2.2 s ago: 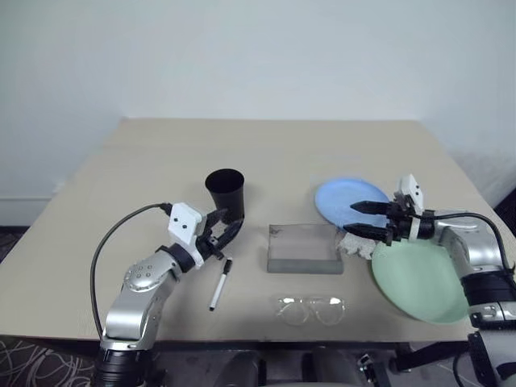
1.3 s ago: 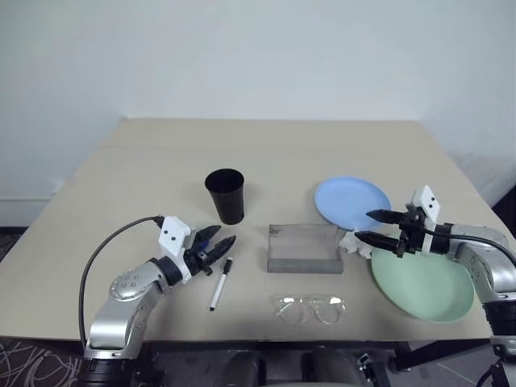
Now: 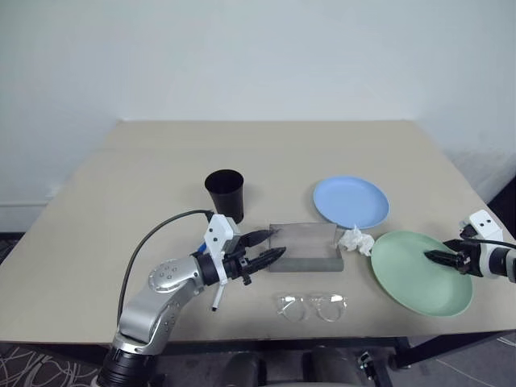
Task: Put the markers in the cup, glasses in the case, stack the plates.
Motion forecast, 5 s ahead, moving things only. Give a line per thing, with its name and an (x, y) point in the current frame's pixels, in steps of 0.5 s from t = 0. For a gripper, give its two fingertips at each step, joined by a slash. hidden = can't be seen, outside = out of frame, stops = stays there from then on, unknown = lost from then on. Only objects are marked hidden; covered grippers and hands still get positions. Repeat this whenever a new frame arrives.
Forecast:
green plate: (422, 273) (417, 269) (409, 257) (394, 228) (366, 198) (356, 199) (350, 199) stops
crumpled white tissue: (356, 241) (353, 238) (352, 238) (355, 243) (356, 244) (356, 244) (356, 244) (356, 244) (356, 242) (354, 226) (350, 201)
left gripper: (275, 231)/(286, 248) (275, 232)/(287, 249) (276, 233)/(288, 249) (277, 233)/(289, 249) (277, 231)/(289, 247) (276, 229)/(288, 245) (269, 225)/(281, 240) (264, 222)/(276, 238) (268, 224)/(279, 240) stops
right gripper: (443, 243)/(424, 253) (437, 240)/(429, 245) (430, 225)/(426, 228) (418, 192)/(413, 195) (396, 167)/(391, 171) (390, 169)/(380, 176) (378, 191)/(369, 202) (365, 223)/(359, 239) (362, 235)/(355, 253) (364, 222)/(360, 232) (362, 193)/(358, 199)

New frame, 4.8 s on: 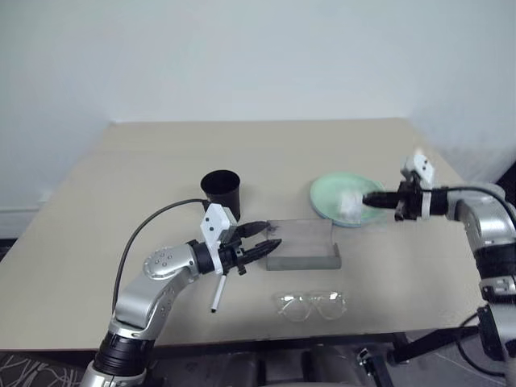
crumpled white tissue: (352, 205) (347, 194) (348, 203) stops
clear glasses: (311, 306) (311, 306) (311, 306) (311, 306) (311, 306) (311, 306) (311, 306) (313, 305) (313, 305) (320, 286) (318, 262)
left gripper: (270, 223)/(282, 240) (271, 221)/(283, 237) (271, 225)/(283, 242) (298, 244)/(305, 265) (306, 259)/(309, 280) (313, 273)/(311, 293) (314, 282)/(310, 302) (317, 293)/(315, 301) (317, 293)/(316, 299) (321, 275)/(320, 280) (318, 253)/(318, 258)
right gripper: (364, 196)/(362, 202) (360, 189)/(352, 196) (361, 181)/(349, 196) (350, 215)/(348, 238) (352, 229)/(352, 253) (353, 246)/(356, 272) (352, 256)/(354, 285) (352, 253)/(352, 281) (353, 249)/(352, 276) (359, 236)/(356, 262) (365, 228)/(360, 252)

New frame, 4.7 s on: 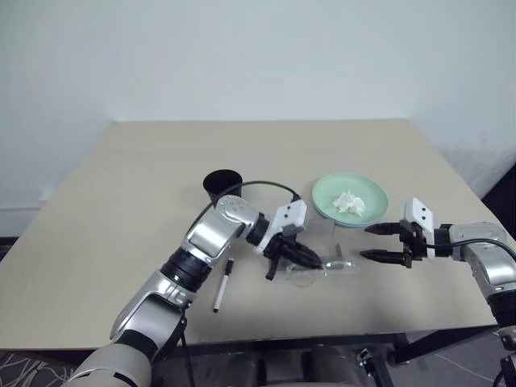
clear glasses: (322, 271) (315, 256) (309, 245) (308, 253) (306, 255) (306, 255) (306, 255) hidden hidden hidden hidden
gray glasses case: (303, 246) (304, 246) (305, 246) (306, 248) (306, 248) (306, 248) (307, 250) (307, 258) stops
left gripper: (322, 264)/(322, 268) (315, 246)/(315, 251) (310, 234)/(310, 239) (310, 242)/(310, 249) (310, 230)/(309, 245) (303, 198)/(302, 202) (298, 218)/(298, 223) (297, 243)/(296, 247) (283, 243)/(283, 248) (264, 239)/(264, 243) (237, 239)/(243, 244)
right gripper: (364, 229)/(360, 253) (365, 227)/(360, 250) (366, 226)/(359, 248) (364, 225)/(358, 247) (363, 223)/(356, 245) (357, 217)/(351, 241) (352, 208)/(346, 234) (350, 204)/(344, 230) (346, 207)/(340, 232) (339, 211)/(335, 237) (331, 215)/(327, 241)

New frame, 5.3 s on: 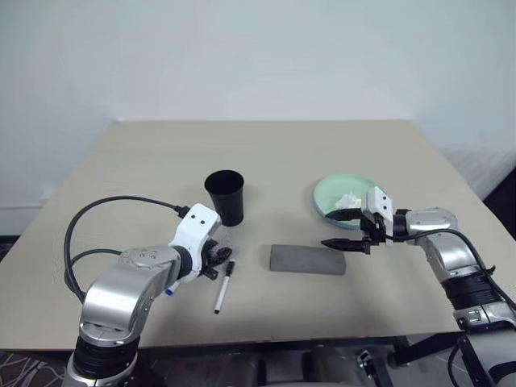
blue-capped marker: (186, 268) (186, 268) (186, 268) (186, 268) (186, 268) (186, 268) (185, 259) (177, 217) (170, 175) (180, 138) (216, 145)
left gripper: (218, 242)/(232, 251) (211, 228)/(227, 235) (222, 231)/(239, 244) (201, 223)/(216, 236) (183, 238)/(200, 252) (179, 251)/(194, 262) (179, 255)/(189, 260) (173, 220)/(182, 224) (166, 185)/(175, 187) (176, 152)/(185, 153) (211, 157)/(220, 159)
right gripper: (325, 216)/(321, 242) (315, 216)/(313, 242) (318, 222)/(314, 248) (322, 223)/(318, 248) (320, 218)/(316, 244) (320, 219)/(317, 244) (322, 220)/(318, 245) (322, 217)/(318, 242) (323, 214)/(319, 239) (323, 208)/(318, 234) (324, 202)/(318, 226)

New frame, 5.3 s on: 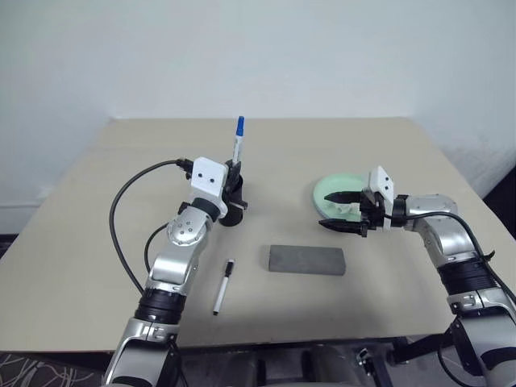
blue-capped marker: (237, 148) (230, 148) (225, 146) hidden hidden (210, 198) (210, 198) (210, 198) (210, 198) (213, 198) (214, 198)
left gripper: (232, 160)/(240, 162) (225, 159)/(234, 162) (221, 157)/(230, 159) (218, 153)/(235, 158) (216, 149)/(237, 157) (199, 141)/(221, 149) (198, 192)/(220, 201) (195, 231)/(220, 237) (211, 238)/(238, 249) (225, 250)/(253, 262) (226, 261)/(255, 271)
right gripper: (324, 198)/(318, 222) (323, 190)/(316, 213) (322, 189)/(316, 212) (322, 189)/(315, 211) (322, 188)/(315, 211) (323, 188)/(316, 212) (321, 189)/(315, 213) (315, 193)/(311, 216) (314, 196)/(310, 219) (314, 198)/(309, 221) (314, 202)/(309, 225)

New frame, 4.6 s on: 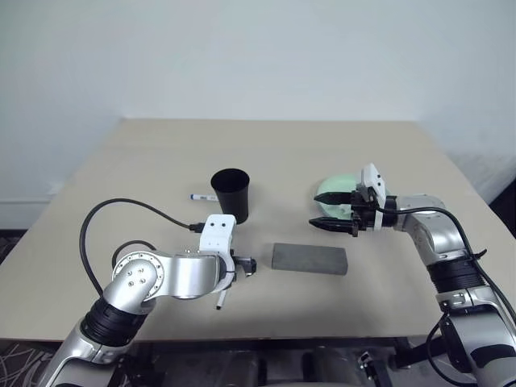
black-capped marker: (227, 283) (227, 281) (227, 281) (226, 256) (236, 204) (229, 156) (225, 151) hidden hidden hidden hidden
left gripper: (225, 256)/(254, 266) (226, 263)/(256, 273) (227, 264)/(233, 266) (227, 239)/(233, 241) (240, 187)/(247, 189) (233, 140)/(240, 142) (227, 135)/(234, 137) (224, 143)/(240, 148) (212, 147)/(237, 156) (194, 159)/(218, 166) (177, 170)/(199, 175)
right gripper: (314, 198)/(309, 221) (314, 202)/(310, 226) (314, 202)/(310, 226) (317, 202)/(312, 224) (316, 197)/(312, 220) (315, 192)/(310, 215) (315, 189)/(310, 212) stops

